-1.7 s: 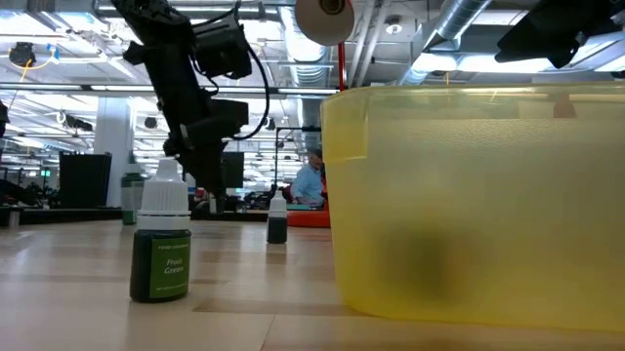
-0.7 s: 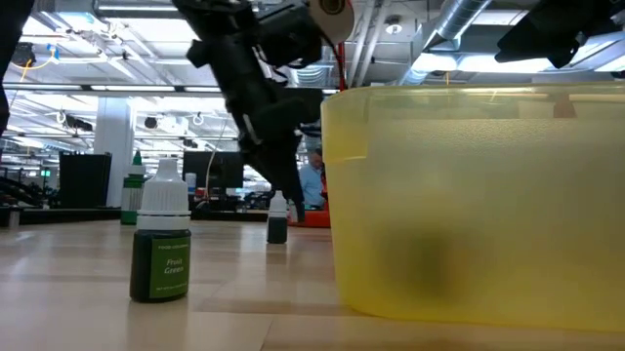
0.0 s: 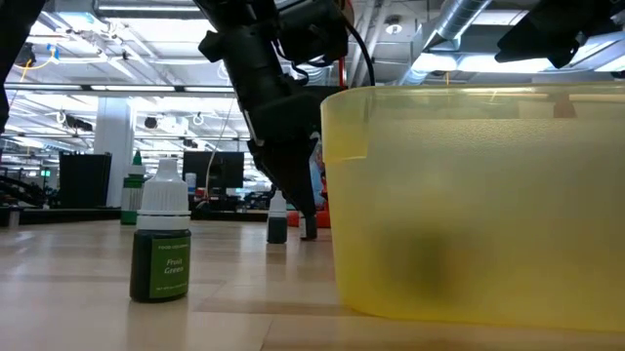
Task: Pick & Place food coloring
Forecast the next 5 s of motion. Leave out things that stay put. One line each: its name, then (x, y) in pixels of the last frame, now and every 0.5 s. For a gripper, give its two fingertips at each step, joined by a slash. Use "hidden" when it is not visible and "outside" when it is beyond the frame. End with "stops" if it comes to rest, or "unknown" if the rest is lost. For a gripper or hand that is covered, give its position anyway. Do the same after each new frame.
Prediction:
large green bottle with pointed cap: (135, 189) (135, 189) (135, 189) (135, 189) (135, 189) (136, 189) (164, 184) (239, 178) (298, 183) (315, 189) (318, 189)
robot's left gripper: (313, 216)/(314, 216) (312, 216)/(316, 216) (298, 160)/(302, 159) (209, 150)/(213, 151) (153, 149)/(168, 150) (137, 174)/(152, 176) (162, 171)/(169, 170) (241, 159)/(247, 157) (312, 162)/(320, 162) (320, 165)/(331, 163) (288, 109)/(298, 103)

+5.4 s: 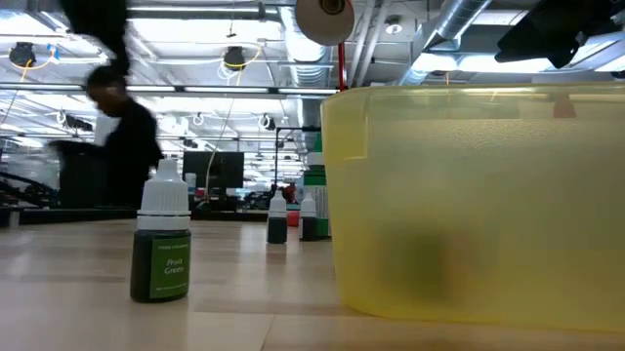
small dropper bottle with olive label: hidden hidden hidden hidden hidden (2, 205) hidden (245, 198) (266, 216) stops
robot's left gripper: (139, 65)/(135, 41) outside outside outside outside outside (174, 204)/(168, 203) (245, 202)/(244, 202) (263, 219)/(263, 219) (266, 220)/(266, 221) (252, 173)/(250, 169)

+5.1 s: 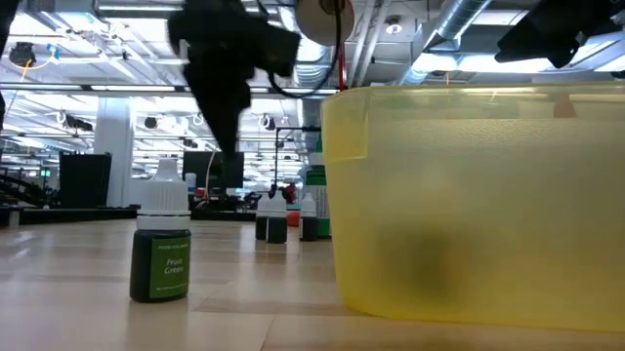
small dropper bottle with red label: hidden hidden hidden hidden hidden (102, 152) (245, 160) (270, 186) (294, 212) (305, 223) (307, 223)
robot's left gripper: (235, 163)/(231, 157) (156, 115)/(126, 93) (17, 66)/outside (59, 194)/outside outside (124, 164)/(112, 165) (288, 194)/(288, 196) (315, 238)/(315, 240) (318, 232)/(321, 237) (320, 240)/(322, 246) (294, 254)/(300, 258)

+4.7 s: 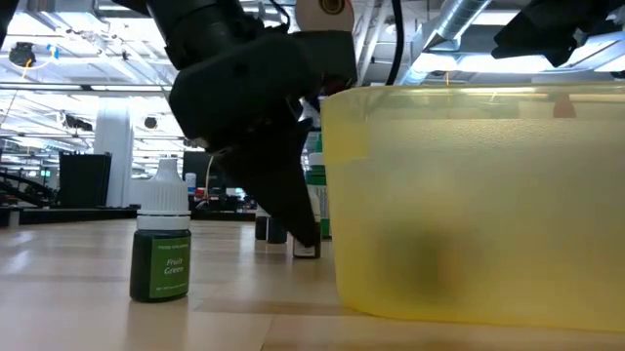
robot's left gripper: (317, 240)/(321, 246) (289, 256)/(298, 259) (278, 255)/(288, 257) (287, 222)/(296, 223) (273, 209)/(285, 208) (221, 98)/(214, 94) (120, 101)/(113, 87) (132, 101)/(127, 87) (168, 96)/(161, 81) (178, 83)/(173, 70) (162, 83)/(157, 70)

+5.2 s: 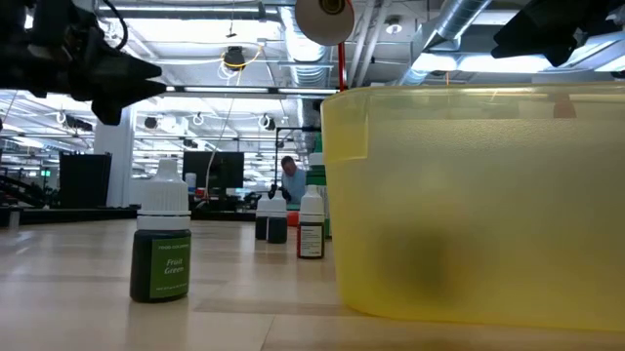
robot's right gripper: (496, 42)/(493, 55) (496, 42)/(493, 54) (488, 38)/(486, 49) (420, 4)/(428, 17) (364, 54)/(374, 64) (321, 88)/(334, 101) (315, 129)/(331, 141) (315, 125)/(331, 137) (311, 117)/(323, 125) (310, 112)/(317, 120) (324, 122)/(329, 128)

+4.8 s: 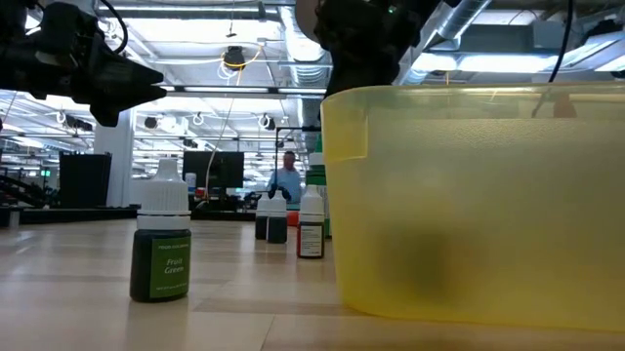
large green bottle with pointed cap: (320, 189) (320, 189) (320, 189) (320, 189) (320, 189) (320, 189) (334, 131) (403, 55) (537, 42) (618, 60) (622, 125)
robot's right gripper: (323, 122)/(329, 129) (327, 127)/(330, 130) (317, 128)/(325, 138) (306, 186)/(317, 189) (307, 155)/(318, 162) (316, 166)/(321, 169) (327, 116)/(333, 121) (395, 32)/(403, 50) outside/(521, 22) (623, 94)/outside outside

